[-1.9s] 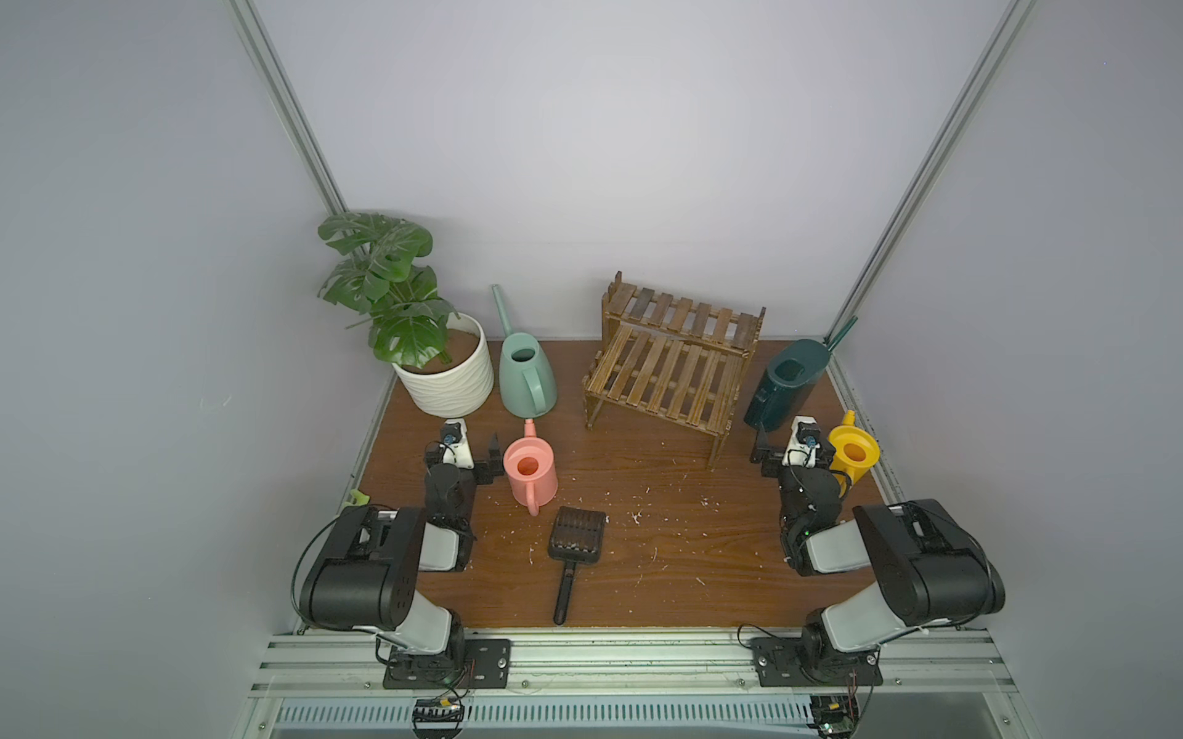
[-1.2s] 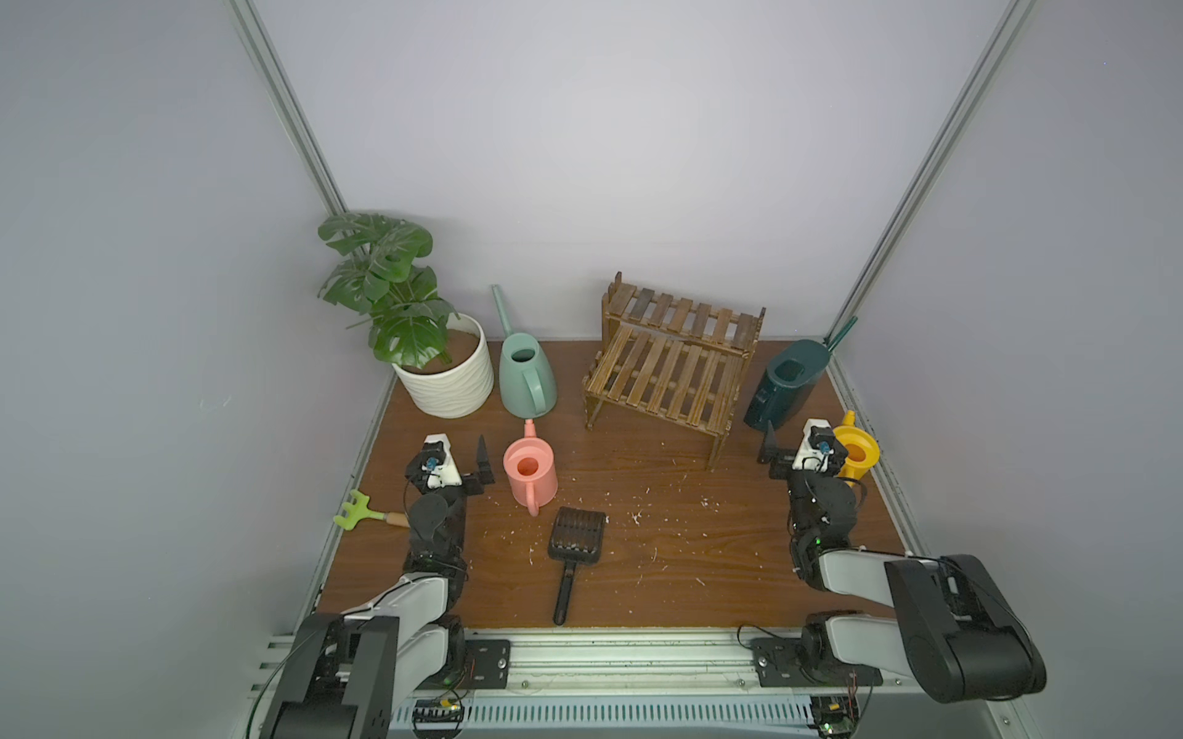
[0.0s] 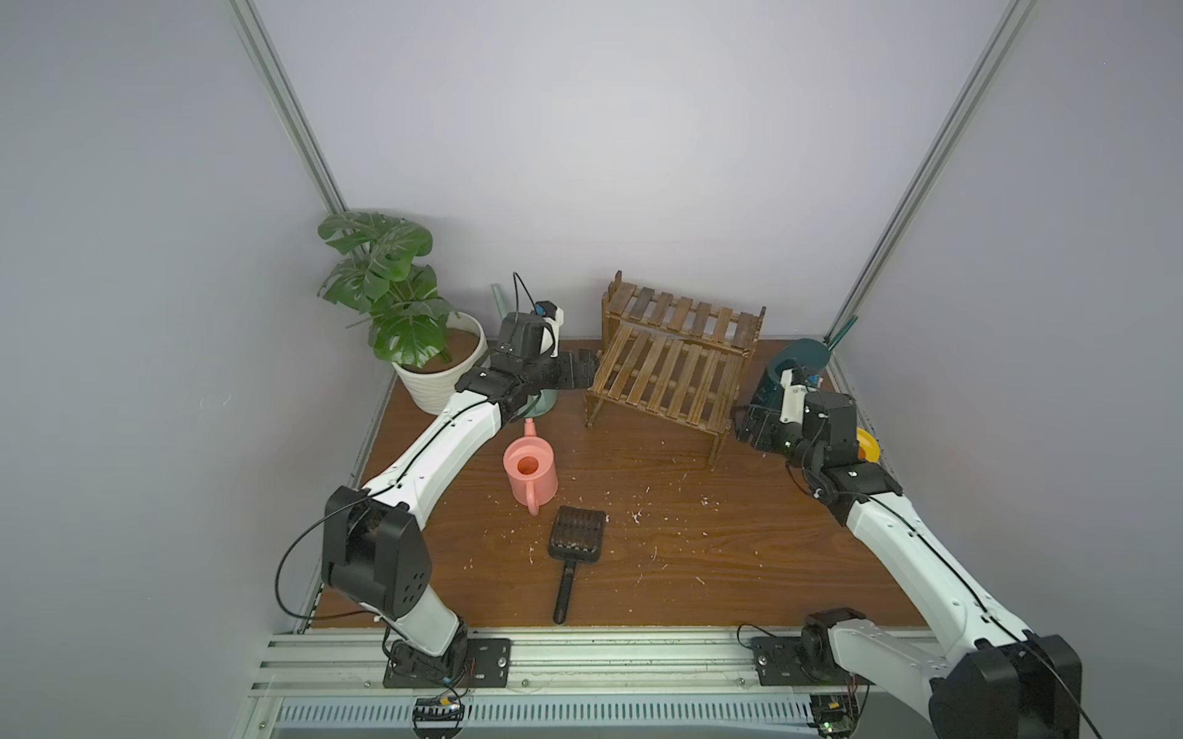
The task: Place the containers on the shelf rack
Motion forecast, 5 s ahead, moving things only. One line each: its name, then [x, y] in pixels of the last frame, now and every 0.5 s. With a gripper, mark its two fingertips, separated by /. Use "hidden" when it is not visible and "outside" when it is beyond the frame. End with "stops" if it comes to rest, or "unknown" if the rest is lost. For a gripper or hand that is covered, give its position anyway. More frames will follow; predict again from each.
wooden slatted shelf rack: [673, 362] [673, 362] [675, 360] [665, 364] [652, 371] stops
robot's left gripper: [556, 362]/[597, 362] [583, 368]/[605, 369] [590, 374]/[599, 374] [577, 392]/[587, 392] [577, 411]/[586, 411] [575, 419]/[587, 419] [567, 414]/[592, 415] [551, 395]/[594, 400] [551, 400]/[593, 407] stops
robot's right gripper: [734, 409]/[769, 419] [718, 406]/[743, 412] [720, 409]/[735, 412] [723, 405]/[730, 407] [719, 403]/[725, 403] [717, 406]/[725, 406] [706, 406]/[737, 408] [742, 403]/[791, 409] [811, 454]/[859, 479] [818, 462]/[864, 490] [814, 474]/[849, 494]

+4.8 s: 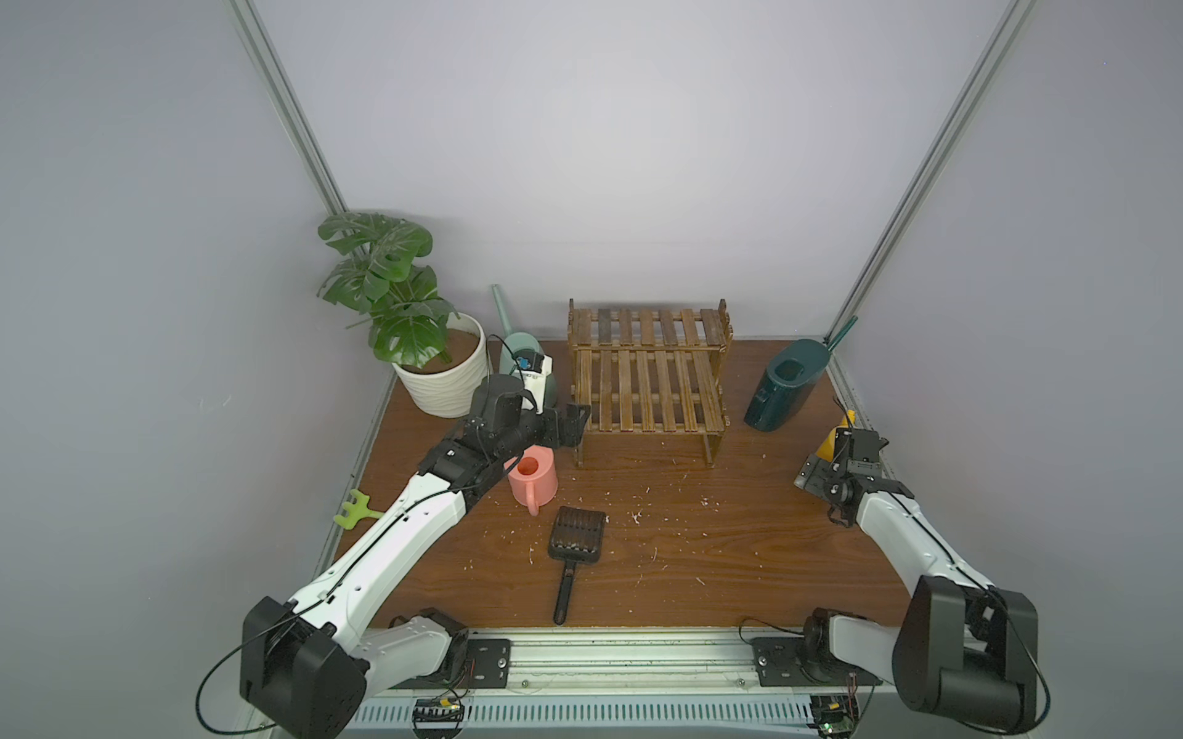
yellow watering can: [847, 456] [841, 454] [837, 453] [837, 453] [865, 407] [799, 391] [724, 423] [696, 421] [688, 408] [686, 407] [680, 401]
robot's right gripper: [810, 473]/[853, 498] [823, 473]/[844, 484] [828, 475]/[833, 478] [828, 477]/[834, 480] [857, 436]/[864, 439] [805, 419]/[813, 421] [727, 456]/[734, 455] [702, 450]/[709, 450] [694, 436]/[701, 435] [694, 435]/[700, 435] [686, 429]/[693, 428]

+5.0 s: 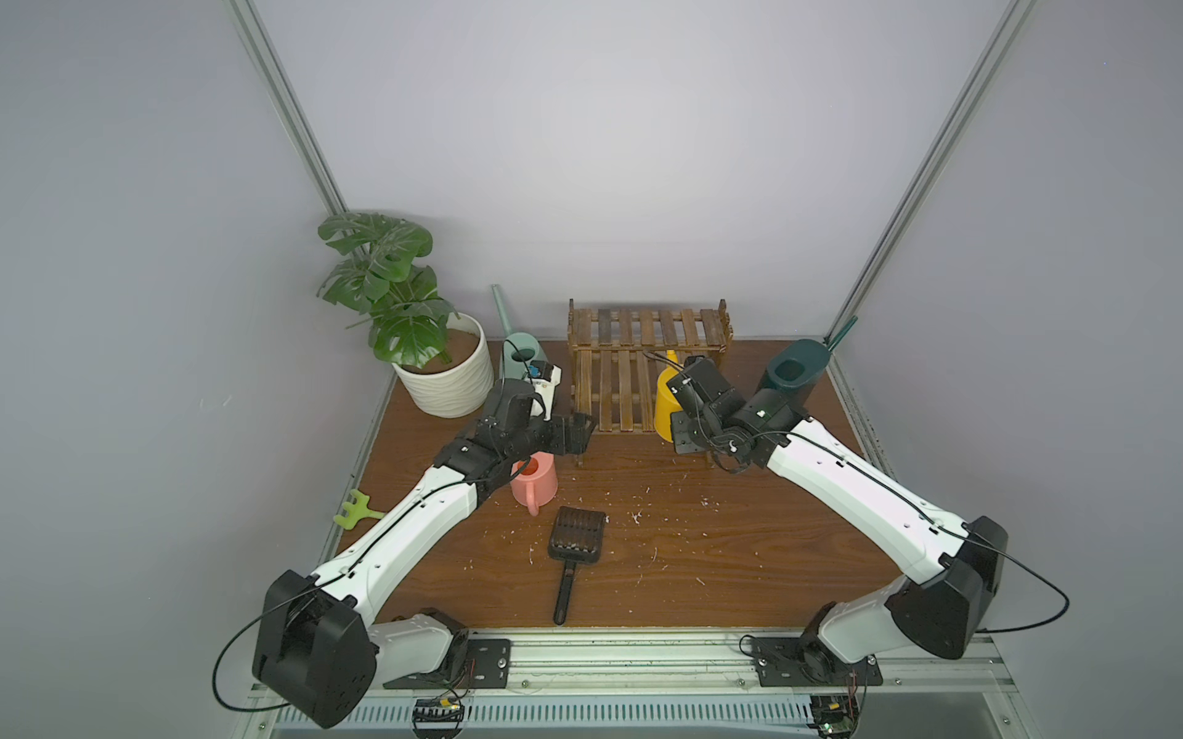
robot's left gripper: [556, 415]/[596, 422] [555, 416]/[596, 423] [556, 416]/[596, 423] [556, 416]/[596, 423] [556, 416]/[596, 423] [555, 416]/[596, 423] [541, 426]/[584, 431] [501, 463]/[547, 460] [508, 498]/[552, 495] [509, 501]/[536, 497] [520, 496]/[528, 495]
robot's right gripper: [686, 429]/[693, 428] [686, 423]/[693, 423] [687, 421]/[695, 420] [684, 422]/[694, 420] [683, 421]/[697, 419] [678, 423]/[707, 419] [679, 426]/[725, 418] [694, 441]/[742, 431] [704, 444]/[753, 435] stops

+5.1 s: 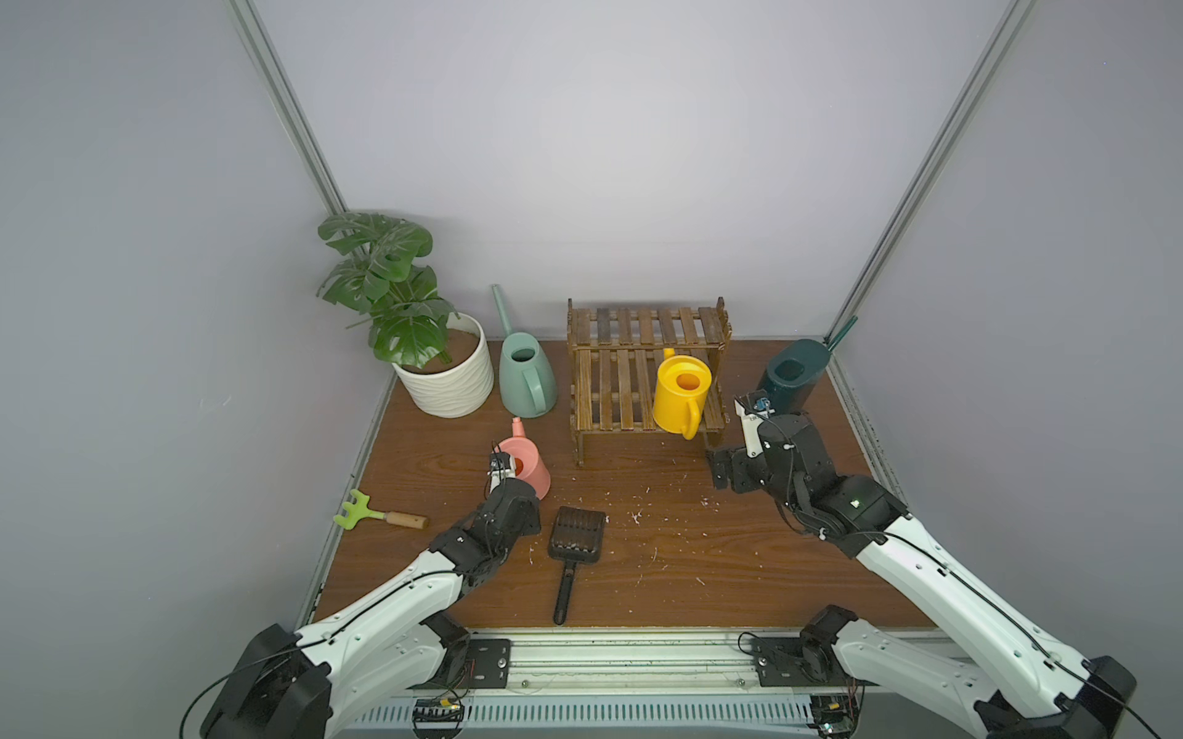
pink watering can: [523, 467] [528, 453] [547, 441] [573, 430] [595, 417] [602, 409] [608, 405] [614, 400] [615, 395] stops
robot's left gripper: [520, 497]/[527, 497] [525, 487]/[532, 487] [522, 466]/[529, 466] [561, 461]/[568, 462] [588, 448]/[596, 449] [595, 444]/[603, 445] [605, 439]/[612, 440] [610, 432]/[618, 433] [607, 427]/[615, 428] [610, 419]/[617, 419] [610, 416]/[621, 417]

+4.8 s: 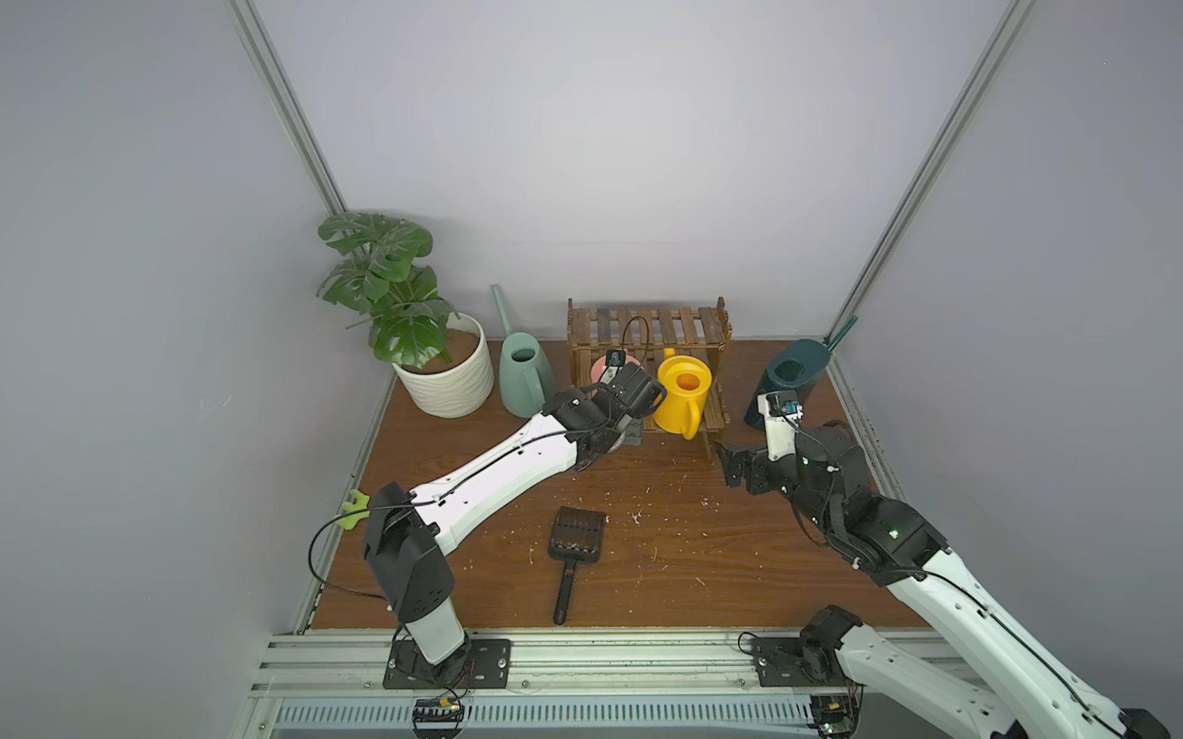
dark teal watering can: [789, 381] [789, 381] [789, 381] [789, 381] [789, 381] [792, 381] [791, 379] [785, 382] [780, 401] stops
robot's left gripper: [611, 416]/[619, 416] [602, 423]/[626, 425] [571, 423]/[621, 433] [595, 450]/[634, 481] [607, 446]/[641, 483] [605, 450]/[640, 486] [605, 455]/[639, 490] [603, 454]/[638, 490] [605, 455]/[639, 491] stops
robot's right gripper: [718, 443]/[767, 432] [720, 442]/[770, 432] [738, 429]/[791, 430] [742, 402]/[785, 410] [745, 392]/[782, 403] [762, 408]/[788, 417] [769, 412]/[783, 416] [771, 419]/[780, 421] [768, 442]/[779, 445] [759, 451]/[786, 459] [765, 456]/[786, 463]

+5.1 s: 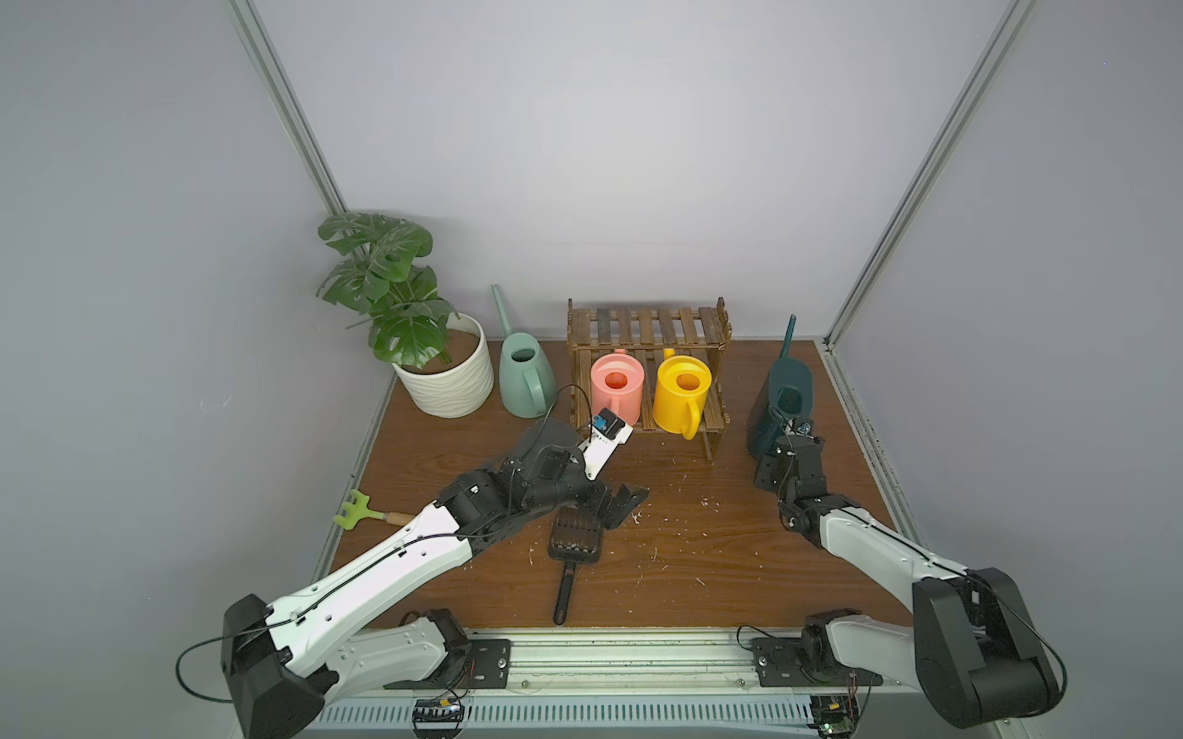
dark teal watering can: [782, 405] [784, 403] [787, 406] [803, 379] [830, 346] [823, 319] [745, 287] [690, 272] stops
robot's right gripper: [766, 457]/[786, 463] [769, 453]/[783, 458] [779, 455]/[787, 458] [794, 433]/[804, 436] [821, 410]/[832, 413] [826, 386]/[838, 389] [747, 353]/[759, 353] [690, 329]/[701, 329] [695, 325]/[707, 326] [688, 323]/[698, 324] [681, 323]/[698, 324]

